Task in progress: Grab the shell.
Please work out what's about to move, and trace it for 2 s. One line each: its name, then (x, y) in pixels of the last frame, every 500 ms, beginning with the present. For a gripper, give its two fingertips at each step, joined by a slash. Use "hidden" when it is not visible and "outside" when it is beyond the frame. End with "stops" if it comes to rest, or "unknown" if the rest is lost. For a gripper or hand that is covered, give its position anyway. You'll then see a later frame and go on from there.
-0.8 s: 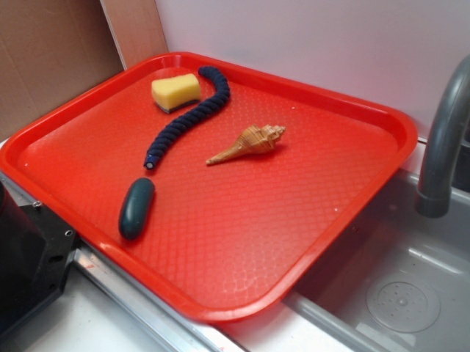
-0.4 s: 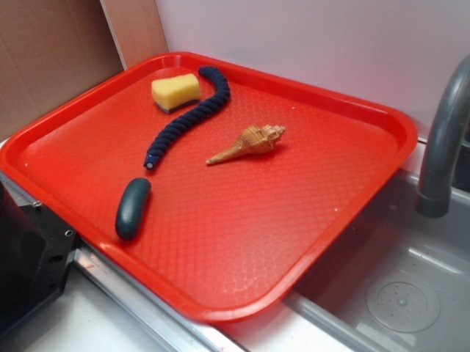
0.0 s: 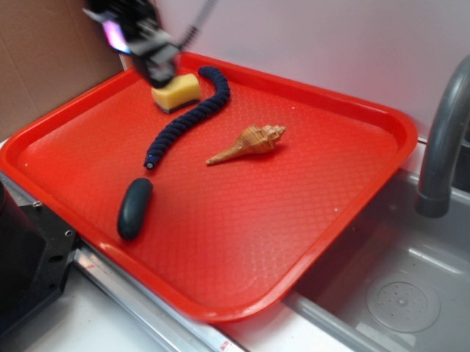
tan spiral seashell: (251, 143) (251, 143) (257, 144) (221, 118) (141, 38)
black robot gripper: (121, 53)/(155, 84) (213, 111)/(246, 145) (247, 130)/(276, 165) (220, 108)/(245, 141) outside

